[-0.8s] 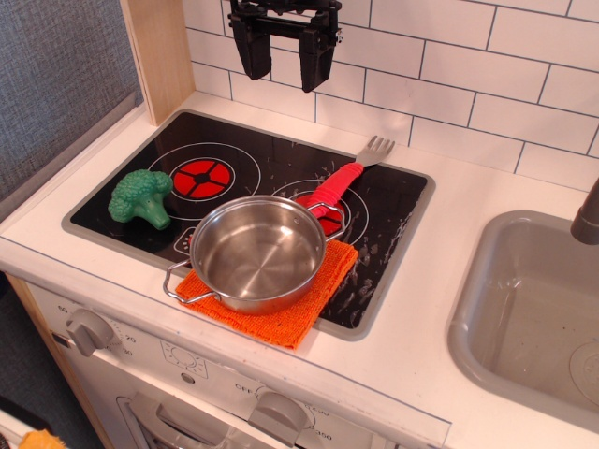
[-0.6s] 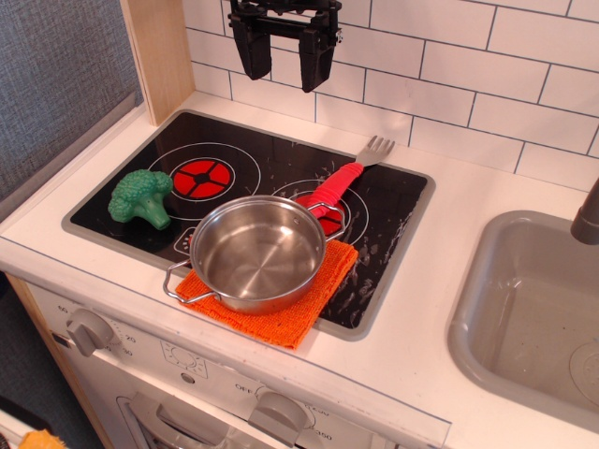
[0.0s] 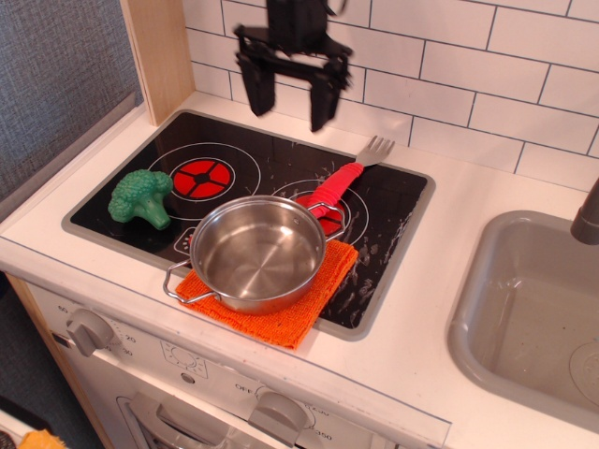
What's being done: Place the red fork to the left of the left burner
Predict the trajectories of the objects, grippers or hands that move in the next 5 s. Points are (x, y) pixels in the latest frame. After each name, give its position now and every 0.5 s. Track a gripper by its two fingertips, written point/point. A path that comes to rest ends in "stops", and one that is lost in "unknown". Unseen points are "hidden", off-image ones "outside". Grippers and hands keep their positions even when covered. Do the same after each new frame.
red-handled fork: (346, 178) (346, 178) (346, 178) (344, 178) (349, 174) (346, 127) (310, 104) (228, 118) (145, 131) (146, 143) (147, 151)
black robot gripper: (261, 115)/(318, 130) (298, 170)/(355, 187) (315, 184)/(367, 203) (321, 187)/(354, 201) (328, 185)/(359, 195) (322, 132)/(352, 142) (286, 105)/(315, 115) (205, 119)/(232, 127) (124, 132)/(150, 140) (133, 137)/(165, 147) (146, 128)/(187, 139)

